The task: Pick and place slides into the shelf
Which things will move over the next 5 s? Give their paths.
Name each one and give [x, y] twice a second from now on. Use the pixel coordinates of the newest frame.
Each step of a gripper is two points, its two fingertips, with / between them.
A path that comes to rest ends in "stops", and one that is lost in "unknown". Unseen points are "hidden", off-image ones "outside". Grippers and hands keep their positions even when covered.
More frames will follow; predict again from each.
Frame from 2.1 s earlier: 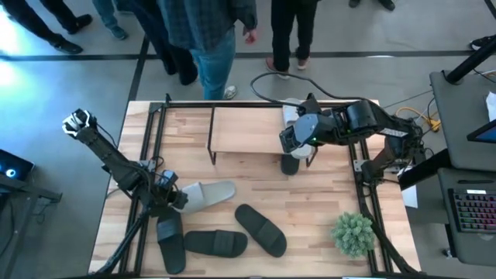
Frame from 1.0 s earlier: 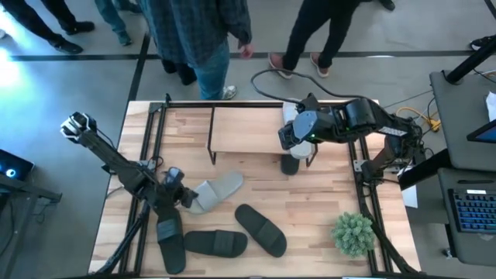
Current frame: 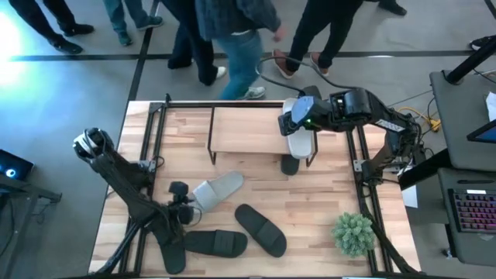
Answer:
white slide sandal: [215, 192] [217, 191] [217, 191] [217, 191] [217, 191] [217, 191] [217, 191] [217, 191] [220, 190] [223, 188] [226, 182]
robot's left gripper: [195, 201]/[195, 207] [202, 197]/[202, 203] [200, 198]/[201, 203] [199, 199]/[198, 204] [195, 199]/[195, 204] [198, 197]/[198, 202] [198, 200]/[197, 206] [199, 198]/[198, 204] [204, 193]/[204, 198] [212, 197]/[212, 202] [216, 189]/[216, 190]

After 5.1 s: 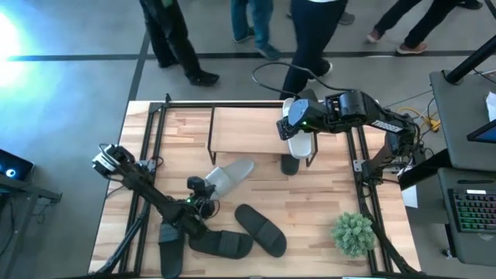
white slide sandal: [227, 181] [228, 187] [228, 194] [231, 196] [231, 196] [231, 196] [231, 196] [231, 196] [231, 196] [232, 195] [240, 175]
robot's left gripper: [217, 187]/[217, 187] [220, 191]/[220, 191] [214, 189]/[214, 189] [217, 194]/[217, 195] [207, 191]/[206, 202] [190, 197]/[197, 203] [182, 207]/[190, 212] [187, 208]/[195, 213] [190, 202]/[199, 206] [189, 199]/[199, 203] [182, 190]/[191, 196]
robot's right gripper: [284, 122]/[298, 117] [284, 124]/[297, 118] [282, 138]/[294, 132] [282, 139]/[294, 133] [282, 141]/[294, 135] [269, 206]/[281, 202] [242, 211]/[252, 211] [225, 203]/[234, 202] [220, 200]/[229, 198] [225, 199]/[228, 198] [229, 208]/[230, 208]

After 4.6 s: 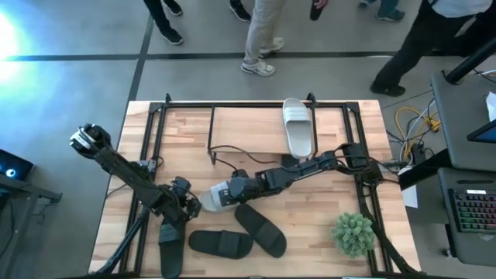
white slide sandal: [232, 195] [242, 170] [253, 144] [257, 130] [260, 120] [258, 120] [256, 124] stops
robot's left gripper: [190, 199]/[199, 203] [181, 188]/[190, 194] [181, 184]/[190, 189] [181, 184]/[189, 189] [181, 184]/[189, 189] [181, 184]/[189, 189] [185, 179]/[193, 184] [210, 160]/[213, 165] [230, 144]/[230, 144] [238, 130]/[238, 130] [237, 124]/[237, 124]
robot's right gripper: [226, 198]/[227, 198] [232, 205]/[232, 205] [251, 154]/[251, 154] [250, 122]/[250, 123] [252, 117]/[252, 118] [253, 115]/[254, 121] [253, 120]/[257, 125] [269, 117]/[276, 115] [310, 127]/[310, 127] [321, 127]/[321, 127] [326, 122]/[326, 122]

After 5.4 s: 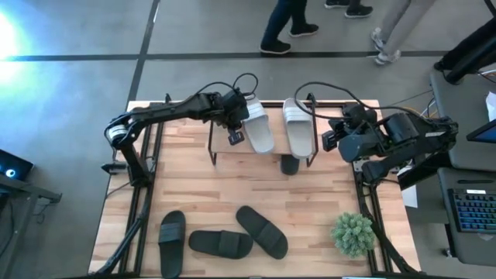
white slide sandal: [257, 124] [257, 123] [259, 124] [260, 124] [260, 123] [262, 123] [265, 122] [267, 122] [267, 123] [270, 123] [274, 123]
robot's left gripper: [239, 122]/[239, 122] [238, 115]/[238, 115] [238, 113]/[238, 113] [235, 115]/[235, 115] [238, 114]/[238, 114] [236, 117]/[236, 117] [244, 117]/[244, 117] [242, 120]/[242, 120] [244, 117]/[244, 117] [250, 115]/[250, 115] [258, 116]/[258, 116]

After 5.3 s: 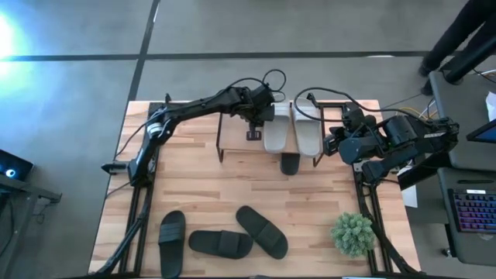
robot's left gripper: [261, 120]/[261, 120] [266, 122]/[266, 122] [258, 120]/[258, 120] [260, 137]/[260, 137] [249, 154]/[249, 154] [246, 148]/[246, 148] [225, 149]/[225, 149] [216, 133]/[216, 133] [207, 118]/[207, 118] [209, 127]/[209, 127] [210, 130]/[210, 130]
robot's right gripper: [330, 129]/[330, 129] [331, 129]/[331, 129] [334, 130]/[334, 130] [337, 137]/[337, 137] [330, 164]/[330, 164] [322, 180]/[322, 180] [320, 172]/[320, 172] [333, 143]/[333, 143] [333, 132]/[333, 132] [333, 123]/[333, 123] [322, 117]/[322, 117]

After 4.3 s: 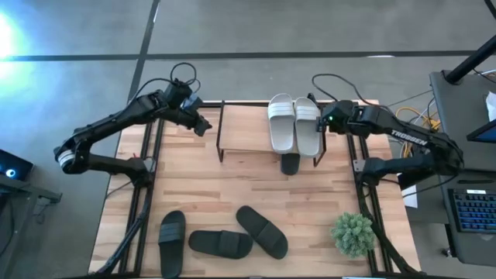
white slide sandal: [282, 123] [282, 123] [275, 123] [273, 124] [271, 125] stops
white slide sandal: [308, 127] [307, 127] [300, 127] [298, 128] stops
wooden shelf with black frame: [270, 129] [270, 129] [264, 129] [262, 130] [260, 131] [260, 131] stops
robot's left gripper: [209, 125]/[209, 125] [210, 129]/[210, 129] [207, 132]/[207, 132] [203, 134]/[203, 134] [193, 130]/[193, 130] [203, 137]/[203, 137] [202, 152]/[202, 152] [198, 146]/[198, 146] [204, 148]/[204, 148] [197, 158]/[197, 158] [188, 149]/[188, 149]
robot's right gripper: [332, 124]/[332, 124] [324, 119]/[324, 119] [317, 123]/[317, 123] [313, 129]/[313, 129] [325, 124]/[325, 124] [325, 126]/[325, 126] [325, 126]/[325, 126] [327, 126]/[327, 126] [329, 129]/[329, 129] stops

